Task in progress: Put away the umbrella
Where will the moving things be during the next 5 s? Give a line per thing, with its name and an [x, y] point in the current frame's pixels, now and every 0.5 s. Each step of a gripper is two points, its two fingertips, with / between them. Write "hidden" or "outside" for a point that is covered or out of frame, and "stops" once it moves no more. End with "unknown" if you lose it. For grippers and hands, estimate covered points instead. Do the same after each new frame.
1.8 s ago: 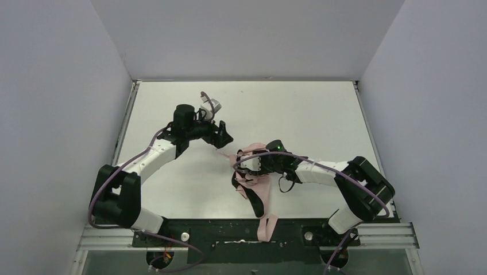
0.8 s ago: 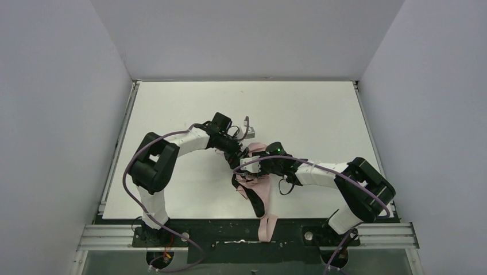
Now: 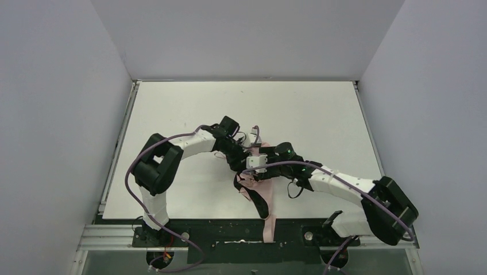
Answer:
robot's left gripper: [243, 162]/[244, 170] [242, 162]/[244, 170] [247, 161]/[247, 172] [246, 154]/[246, 163] [246, 153]/[245, 162] [245, 152]/[244, 161] [244, 152]/[248, 169] [211, 137]/[225, 150] [220, 132]/[234, 146] [234, 142]/[242, 157] [239, 154]/[245, 167]
robot's right gripper: [266, 164]/[267, 151] [275, 156]/[286, 140] [279, 136]/[293, 126] [269, 153]/[274, 139] [266, 166]/[270, 153] [265, 171]/[266, 167] [266, 167]/[267, 162] [264, 162]/[265, 156] [260, 163]/[261, 157] stops

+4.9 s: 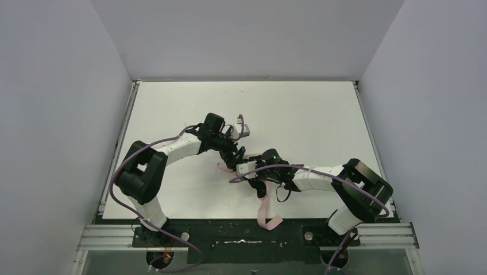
pink and black folding umbrella: [253, 169] [253, 169] [254, 169] [255, 169] [256, 168] [256, 164] [255, 163] [254, 161] [252, 156] stops
robot's left gripper: [238, 151]/[244, 166] [243, 160]/[246, 169] [246, 164]/[247, 169] [246, 164]/[247, 170] [251, 161]/[252, 168] [249, 157]/[250, 163] [248, 156]/[249, 162] [247, 154]/[248, 161] [244, 149]/[247, 155] stops
robot's right gripper: [260, 164]/[260, 158] [260, 164]/[260, 158] [264, 169]/[263, 156] [273, 165]/[281, 147] [301, 130]/[319, 125] [292, 155]/[304, 157] [269, 177]/[278, 181] [269, 184]/[277, 189] [268, 190]/[268, 190] [258, 192]/[258, 192] [271, 194]/[271, 194]

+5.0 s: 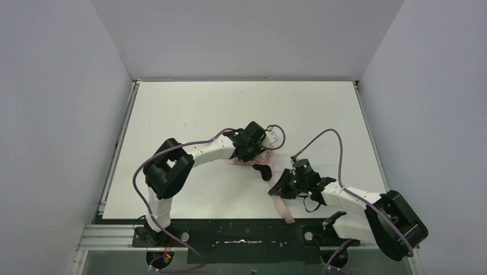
robot's left gripper: [243, 148]/[246, 154] [240, 144]/[243, 149] [237, 142]/[241, 147] [238, 142]/[241, 147] [238, 141]/[241, 147] [238, 141]/[241, 146] [239, 139]/[241, 144] [244, 141]/[245, 146] [248, 143]/[248, 148] [250, 146]/[250, 151] [251, 147]/[251, 151]
robot's right gripper: [271, 194]/[271, 194] [275, 204]/[276, 205] [278, 210]/[278, 210] [274, 214]/[274, 214] [279, 210]/[282, 211] [291, 181]/[304, 184] [304, 138]/[321, 143] [300, 117]/[317, 118] [279, 123]/[290, 114] [276, 143]/[279, 130] [271, 147]/[271, 134]

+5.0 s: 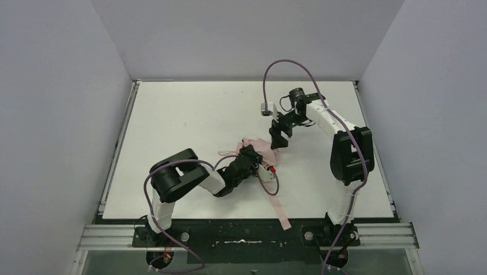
robot's left gripper: [251, 147]/[251, 151] [252, 147]/[251, 152] [252, 148]/[252, 153] [252, 147]/[252, 154] [250, 148]/[254, 162] [210, 128]/[225, 138] [215, 123]/[230, 133] [236, 135]/[245, 146] [246, 150]/[251, 162] [249, 157]/[253, 164] [250, 158]/[252, 163]
robot's right gripper: [272, 147]/[272, 134] [268, 156]/[268, 144] [268, 159]/[268, 152] [268, 158]/[268, 154] [268, 157]/[269, 153] [270, 155]/[271, 149] [268, 160]/[268, 154] [266, 160]/[265, 154] stops

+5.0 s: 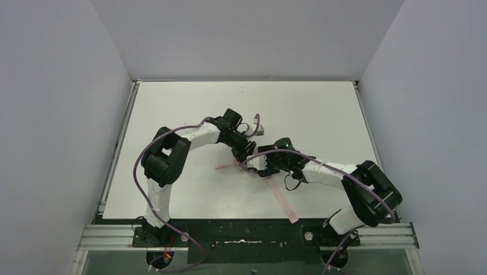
pink and black folding umbrella: [254, 160] [255, 159] [256, 157] [256, 157] [255, 157] [257, 159] [260, 161] [263, 162] [265, 162] [264, 160] [262, 157]
robot's left gripper: [250, 158]/[252, 163] [249, 156]/[251, 161] [248, 155]/[250, 161] [247, 154]/[249, 160] [247, 153]/[249, 159] [250, 156]/[252, 162] [252, 152]/[253, 158] [253, 152]/[254, 158] [254, 153]/[254, 158] [252, 154]/[252, 160] [246, 149]/[252, 165]
robot's right gripper: [265, 163]/[265, 151] [269, 160]/[275, 143] [289, 134]/[305, 127] [290, 154]/[304, 155] [283, 176]/[298, 177] [288, 131]/[302, 129] [280, 135]/[285, 122] [275, 155]/[275, 142] [272, 158]/[272, 147] [271, 156]/[271, 154] [271, 153]/[271, 150]

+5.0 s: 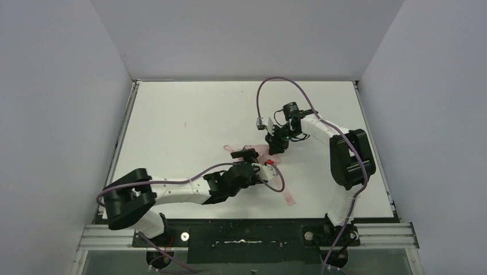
pink and black folding umbrella: [262, 157] [259, 156] [258, 156] [258, 156] [257, 156] [255, 155] [253, 155] stops
robot's left gripper: [245, 149]/[252, 165] [223, 128]/[237, 142] [245, 132]/[254, 144] [249, 148]/[256, 158] [253, 153]/[256, 158] [251, 154]/[254, 158] [248, 153]/[252, 158] stops
robot's right gripper: [271, 152]/[271, 150] [271, 153]/[271, 150] [269, 153]/[269, 150] [269, 153]/[269, 150] [268, 153]/[268, 150] [268, 153]/[273, 141] [273, 165]/[286, 162] [257, 164]/[267, 167] [239, 167]/[249, 169] [250, 165]/[250, 165] [264, 160]/[264, 160]

